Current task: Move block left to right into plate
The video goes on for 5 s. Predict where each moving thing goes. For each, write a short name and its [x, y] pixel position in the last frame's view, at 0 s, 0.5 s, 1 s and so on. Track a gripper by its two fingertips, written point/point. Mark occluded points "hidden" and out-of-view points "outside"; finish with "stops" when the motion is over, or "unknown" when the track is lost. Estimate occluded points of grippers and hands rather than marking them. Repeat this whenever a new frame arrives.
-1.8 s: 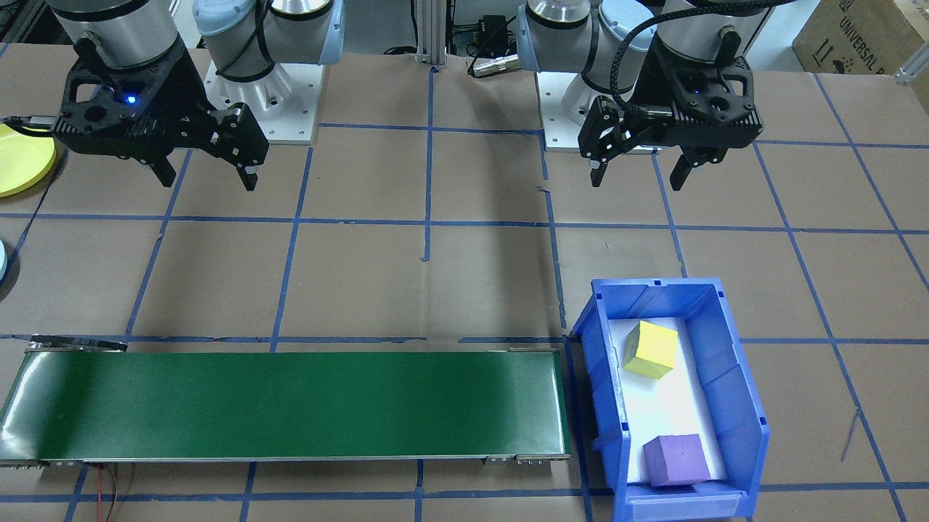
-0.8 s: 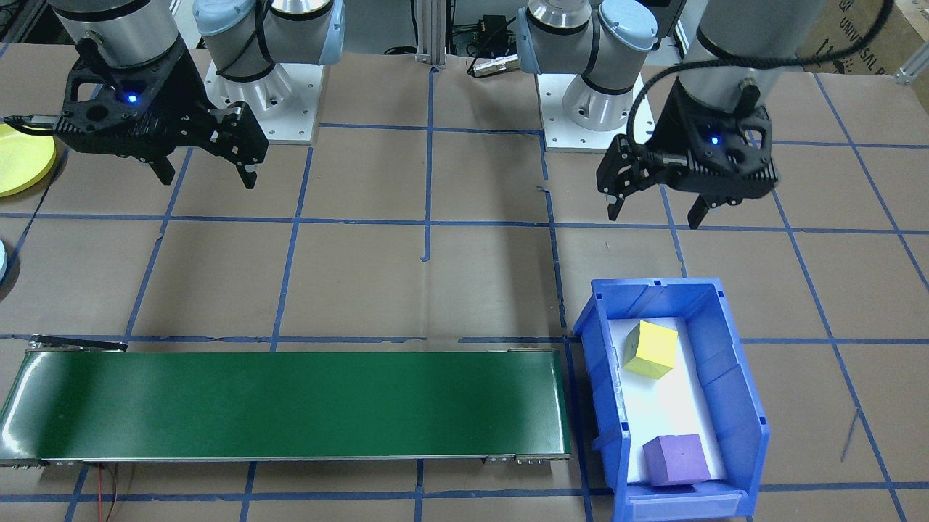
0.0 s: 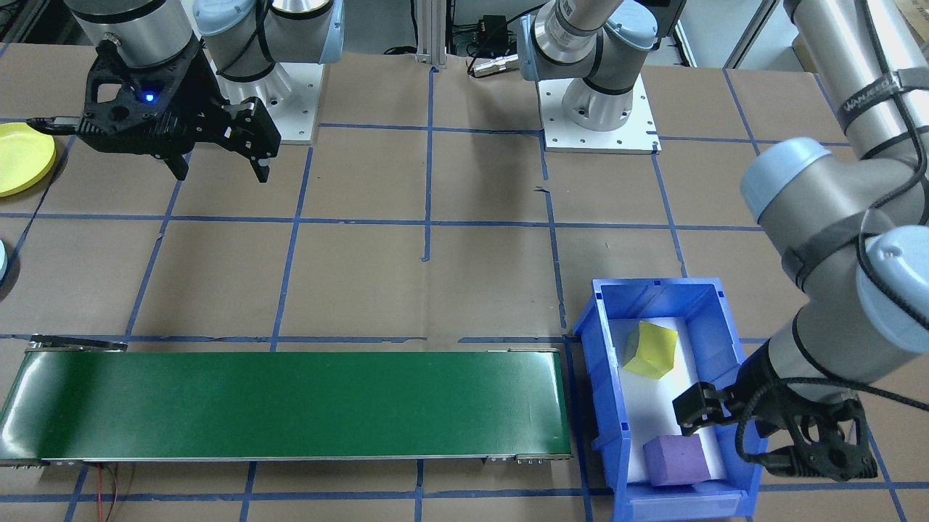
purple block: [676, 460] [676, 460] [676, 460] [681, 447] [700, 396] [613, 402] [512, 416] [493, 411] [478, 405] [460, 400] [436, 400]
right gripper: [682, 429]/[764, 458] [672, 443]/[742, 465] [661, 457]/[721, 471] [656, 454]/[710, 464] [669, 403]/[729, 417] [585, 407]/[640, 419] [488, 417]/[538, 426] [485, 403]/[541, 410] [485, 388]/[549, 393] [499, 372]/[567, 377] [561, 350]/[622, 364]

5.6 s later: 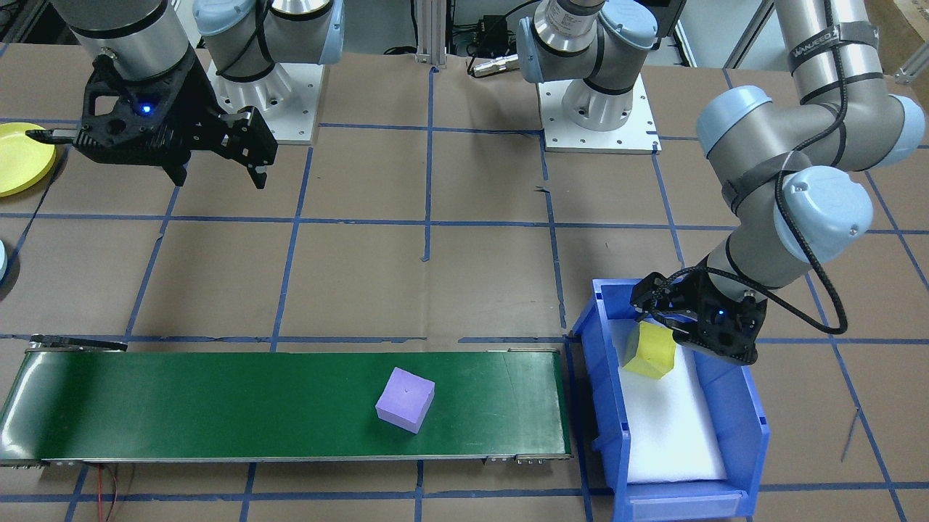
purple block: [405, 400] [381, 400] [357, 400] [332, 401] [307, 401] [282, 402] [258, 402] [234, 402] [210, 402] [186, 402] [164, 402]
yellow block: [650, 349] [650, 349] [650, 349] [610, 358] [561, 369] [528, 378] [525, 386] [523, 393] [504, 395] [483, 396] [461, 397]
left gripper: [180, 186]/[261, 188] [179, 186]/[261, 188] [179, 186]/[261, 188] [139, 200]/[220, 203] [89, 219]/[169, 221] [63, 251]/[135, 256] [83, 313]/[134, 321] [102, 375]/[134, 387] [110, 381]/[137, 395] [113, 385]/[138, 401] [113, 396]/[134, 413]
right gripper: [639, 322]/[691, 348] [635, 335]/[684, 357] [632, 348]/[678, 367] [589, 359]/[637, 375] [537, 370]/[587, 383] [501, 379]/[554, 391] [497, 386]/[551, 396] [494, 394]/[549, 402] [491, 374]/[558, 385] [516, 313]/[593, 323] [571, 213]/[652, 221]

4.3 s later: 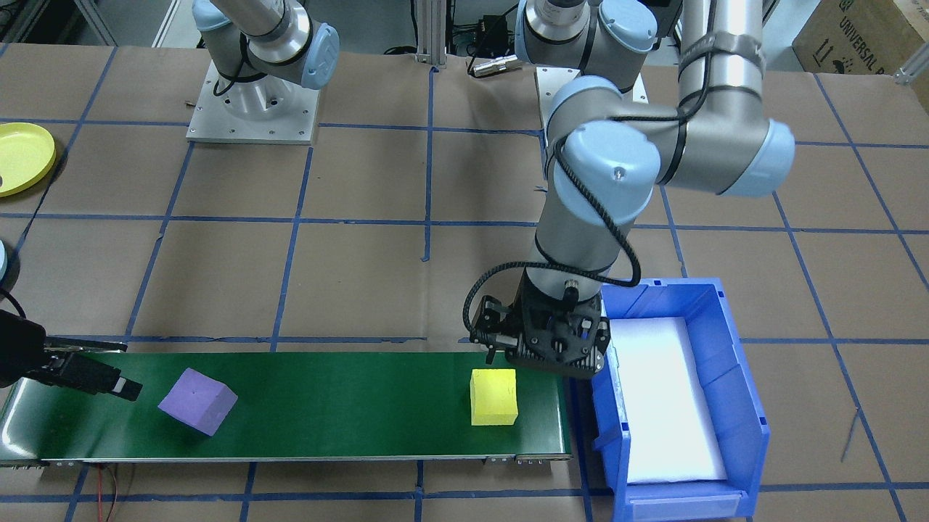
purple block: [197, 402] [175, 402] [153, 402] [131, 402] hidden hidden hidden hidden hidden hidden hidden
yellow block: [493, 396] [471, 397] [449, 397] [424, 397] [403, 397] [382, 397] [361, 397] [329, 397] [304, 398] [279, 398] [254, 399]
left gripper: [113, 380]/[139, 394] [113, 390]/[136, 407] [114, 398]/[135, 417] [116, 400]/[139, 422] outside outside outside outside outside outside outside
right gripper: [489, 362]/[563, 374] [544, 263]/[622, 272] [579, 198]/[660, 206] stops

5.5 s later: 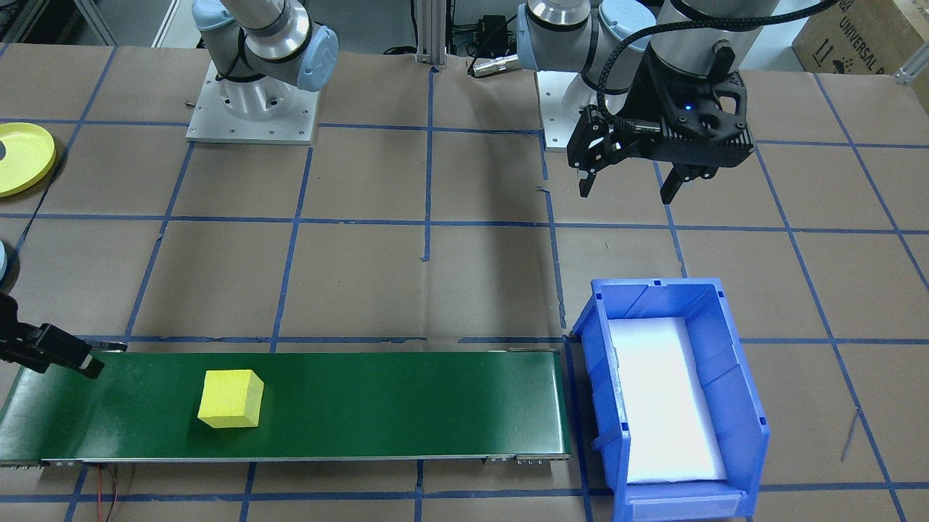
yellow block: [231, 399] [205, 399] [180, 399] [155, 399] [128, 393] [85, 360] [41, 326] [5, 289] [6, 233] [7, 177] [9, 144]
left gripper: [76, 357]/[102, 373] [101, 369]/[124, 385] [125, 380]/[146, 397] [131, 380]/[151, 399] [130, 374]/[148, 395] [87, 340]/[103, 361] [45, 305]/[58, 328] [8, 268]/[18, 290] [6, 214]/[15, 233] [4, 160]/[11, 176] [2, 133]/[9, 148]

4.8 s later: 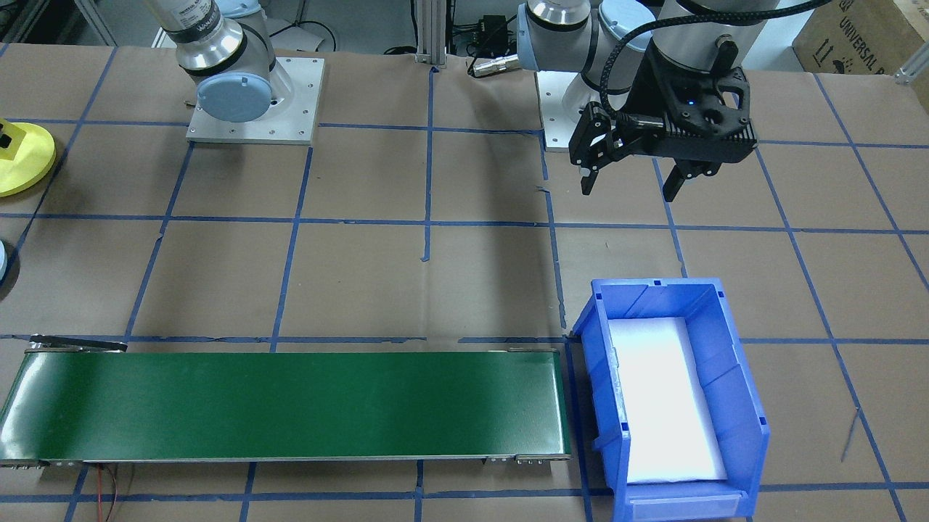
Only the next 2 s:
left gripper: [3, 128]/[9, 142] [1, 141]/[9, 158] [7, 155]/[20, 173] [98, 167]/[145, 178] [174, 177]/[250, 183]

